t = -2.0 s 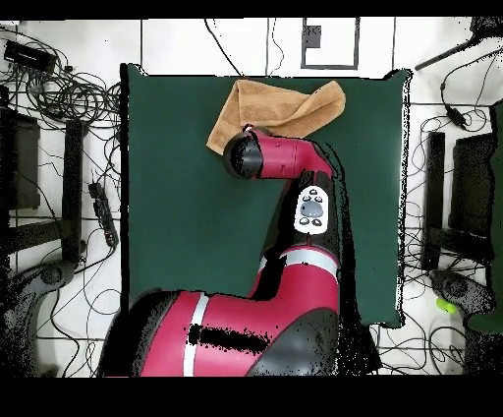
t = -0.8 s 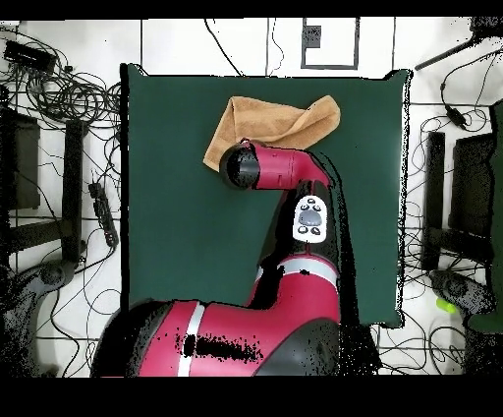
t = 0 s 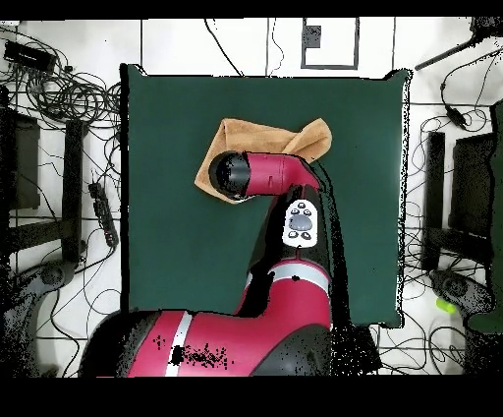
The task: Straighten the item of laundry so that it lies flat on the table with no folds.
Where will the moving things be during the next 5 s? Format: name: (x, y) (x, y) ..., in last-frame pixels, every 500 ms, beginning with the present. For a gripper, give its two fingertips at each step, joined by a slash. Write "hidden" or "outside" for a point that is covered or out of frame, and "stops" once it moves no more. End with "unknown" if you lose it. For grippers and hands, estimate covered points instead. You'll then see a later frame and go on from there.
tan towel: (257, 157) (254, 168) (253, 172) (252, 174) (252, 173) (252, 173) (252, 173) (253, 173) (253, 172) stops
gripper: (255, 173)/(255, 173) (252, 185)/(252, 185) (251, 192)/(251, 192) (250, 193)/(250, 193) (250, 191)/(250, 191) (250, 191)/(250, 191) (251, 191)/(251, 191) (251, 190)/(251, 190) (256, 185)/(256, 185) (258, 178)/(258, 178) (259, 168)/(259, 168)

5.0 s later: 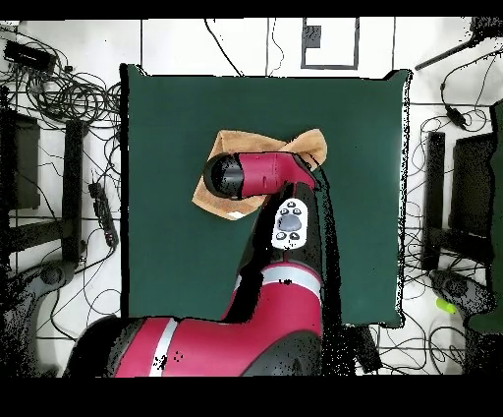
tan towel: (254, 168) (255, 164) (260, 152) (262, 141) (263, 138) (263, 136) (264, 130) stops
gripper: (259, 168)/(259, 168) (264, 152)/(264, 152) (268, 141)/(268, 141) (269, 127)/(269, 127) (267, 126)/(267, 126) (257, 113)/(257, 113) (253, 91)/(253, 91) (257, 82)/(257, 82) (257, 84)/(257, 84) (264, 104)/(264, 104) (272, 117)/(272, 117)

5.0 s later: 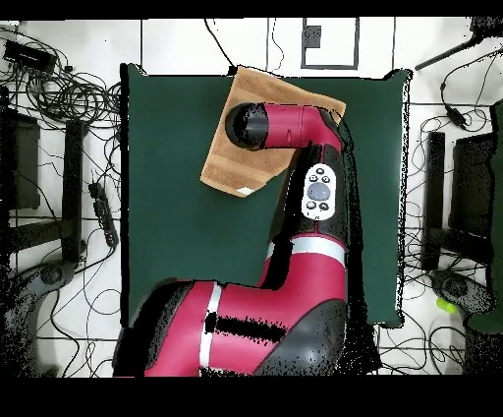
tan towel: (264, 129) (264, 129) (264, 128) (265, 127) (266, 117) (265, 109) (263, 102) (260, 99) stops
gripper: (273, 118)/(273, 118) (271, 122)/(271, 122) (270, 121)/(270, 121) (271, 119)/(271, 119) (271, 107)/(271, 107) (271, 87)/(271, 87) (270, 76)/(270, 76) (266, 72)/(266, 72) (261, 70)/(261, 70) (261, 72)/(261, 72) (262, 75)/(262, 75)

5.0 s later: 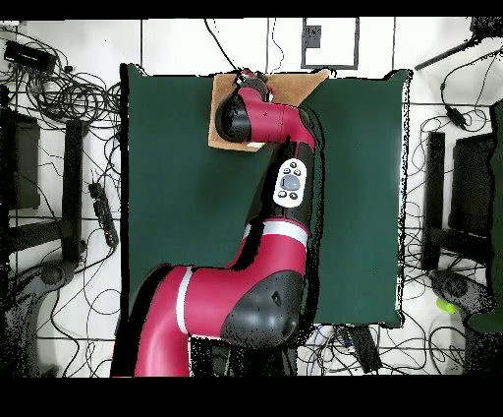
tan towel: (258, 98) (258, 99) (258, 100) (257, 104) (255, 112) (255, 113) (254, 114) (251, 115) stops
gripper: (262, 75)/(262, 75) (261, 78)/(261, 78) (259, 83)/(259, 83) (256, 89)/(256, 89) (251, 103)/(251, 103) (251, 105)/(251, 105) (250, 106)/(250, 106) (246, 110)/(246, 110) (244, 114)/(244, 114) stops

